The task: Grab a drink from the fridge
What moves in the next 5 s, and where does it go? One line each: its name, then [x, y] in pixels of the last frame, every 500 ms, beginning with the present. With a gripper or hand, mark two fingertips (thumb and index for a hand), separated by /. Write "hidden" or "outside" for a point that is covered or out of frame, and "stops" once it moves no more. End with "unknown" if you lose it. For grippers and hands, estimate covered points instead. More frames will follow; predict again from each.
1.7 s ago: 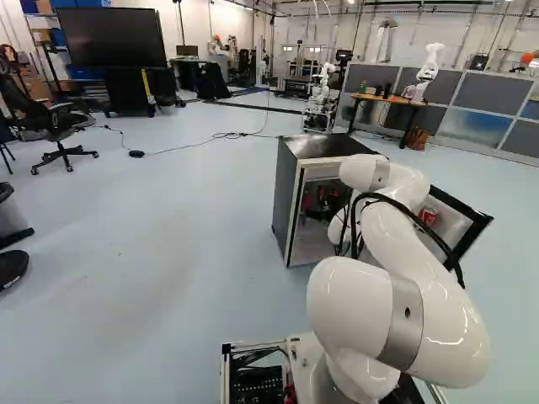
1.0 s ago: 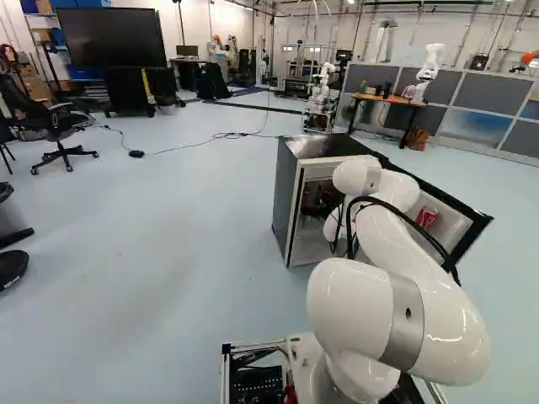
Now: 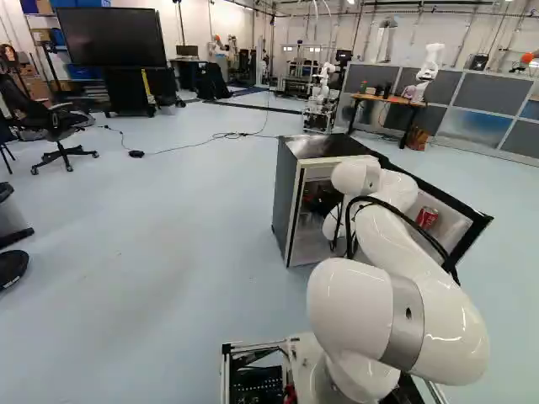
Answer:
red soda can: [312, 199] [313, 199] [313, 198] [313, 199] [317, 202] [320, 203] [324, 202] [327, 201] [329, 196] [331, 191] [333, 184]
robot's right gripper: [303, 197]/[309, 195] [303, 193]/[310, 190] [304, 194]/[311, 192] [306, 199]/[313, 197] [309, 202]/[316, 201] [312, 203]/[320, 202] [316, 203]/[325, 202] [319, 199]/[328, 198] [321, 193]/[330, 192] [323, 187]/[332, 186] [324, 180]/[334, 179]

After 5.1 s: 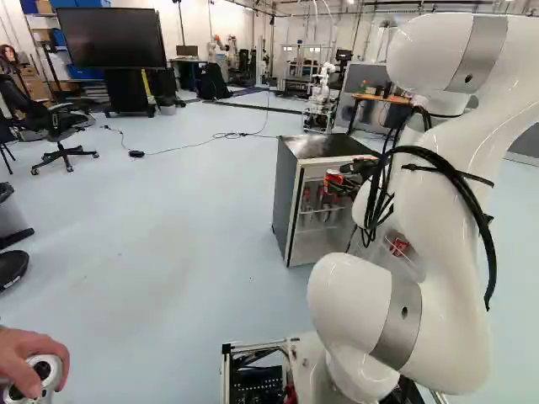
red soda can: [334, 183] [336, 175] [339, 169] [341, 164] [342, 158] [338, 154] [334, 152] [329, 150] stops
human hand: [35, 396]/[59, 390] [36, 393]/[57, 390] [33, 392]/[55, 390] [29, 394]/[51, 392] [29, 393]/[48, 393] [29, 393]/[46, 394] [29, 394]/[46, 394] [29, 394]/[46, 394] [25, 398]/[47, 394] [22, 401]/[48, 394] [19, 402]/[49, 395]
robot's right gripper: [325, 179]/[334, 177] [327, 171]/[336, 169] [331, 164]/[341, 163] [334, 161]/[344, 160] [335, 154]/[345, 153] [331, 150]/[341, 149] [327, 147]/[337, 146] [323, 144]/[333, 143] [321, 144]/[330, 144] [319, 145]/[335, 145] [314, 144]/[343, 144]

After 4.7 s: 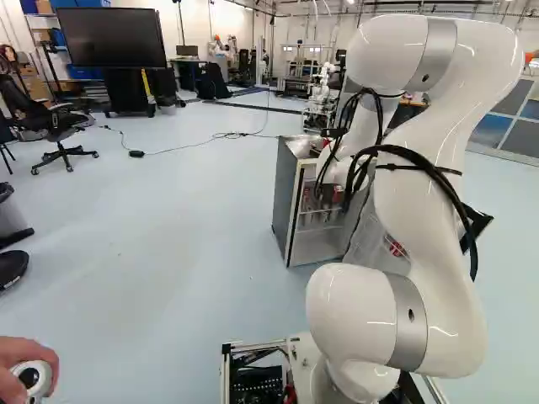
white game controller: [24, 386] [26, 386] [27, 386] [29, 385] [31, 383] [32, 382] stops
human hand: [20, 401]/[48, 395] [17, 402]/[49, 395] [15, 402]/[50, 395] [13, 402]/[52, 394] [15, 402]/[53, 391] [13, 402]/[56, 389] stops
robot's right gripper: [316, 146]/[338, 146] [317, 142]/[347, 142] [329, 137]/[361, 138] [343, 130]/[377, 131] [357, 128]/[392, 130] [370, 138]/[404, 141] [383, 147]/[418, 154] [397, 155]/[431, 167] [406, 160]/[438, 179] [417, 160]/[449, 180] [429, 162]/[461, 183]

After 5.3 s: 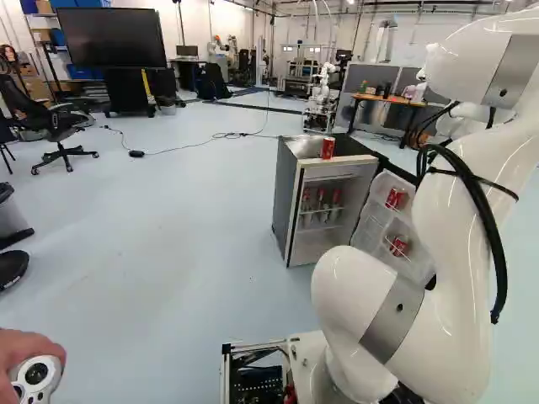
black mini fridge door: [412, 232] [412, 232] [411, 232] [404, 233] [394, 235] [379, 235] [363, 233] [350, 231] [341, 228] [337, 225] [335, 222]
white game controller: [35, 382] [33, 382] [33, 382] [32, 383] [30, 384] [27, 386] stops
human hand: [16, 402]/[57, 385] [22, 401]/[57, 385] [22, 400]/[56, 388] [15, 402]/[55, 390] [10, 402]/[54, 393] [7, 402]/[50, 395] [4, 402]/[45, 398] [5, 402]/[45, 398] [10, 400]/[47, 397] [13, 398]/[47, 393] [13, 398]/[45, 391]
robot's right gripper: [431, 169]/[462, 191] [431, 180]/[461, 203] [423, 190]/[452, 213] [419, 192]/[448, 216] [414, 197]/[443, 221] [407, 202]/[437, 227] [401, 207]/[431, 233] [397, 213]/[431, 240] [396, 220]/[437, 241] [391, 222]/[435, 234] [380, 223]/[421, 226]

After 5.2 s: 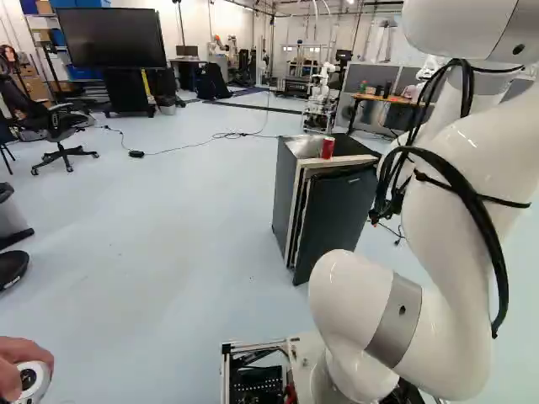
human hand: [13, 398]/[45, 391] [16, 397]/[45, 391] [17, 400]/[45, 393] [18, 402]/[45, 396] [19, 402]/[45, 396] [20, 402]/[45, 396] [22, 401]/[45, 396] stops
robot's right gripper: [374, 225]/[413, 224] [357, 228]/[390, 220] [337, 225]/[367, 216] [321, 213]/[348, 203] [316, 205]/[342, 194] [314, 201]/[340, 191] [314, 201]/[340, 191] [313, 199]/[339, 189] [312, 198]/[338, 188] stops

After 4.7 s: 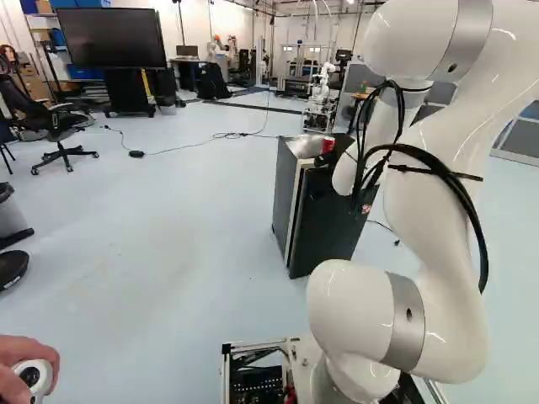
human hand: [25, 400]/[49, 393] [25, 400]/[48, 393] [22, 402]/[47, 394] [12, 402]/[46, 396] [1, 402]/[45, 397] [1, 402]/[45, 397] [8, 402]/[45, 397] [21, 402]/[46, 395] [28, 400]/[49, 392] stops
robot's right gripper: [311, 196]/[336, 185] [311, 194]/[335, 184] [310, 193]/[334, 183] [309, 192]/[333, 182] [310, 197]/[335, 187] [310, 196]/[336, 186] [311, 188]/[340, 180] [314, 173]/[345, 167] [317, 161]/[348, 157] [315, 156]/[344, 152] [313, 152]/[341, 147]

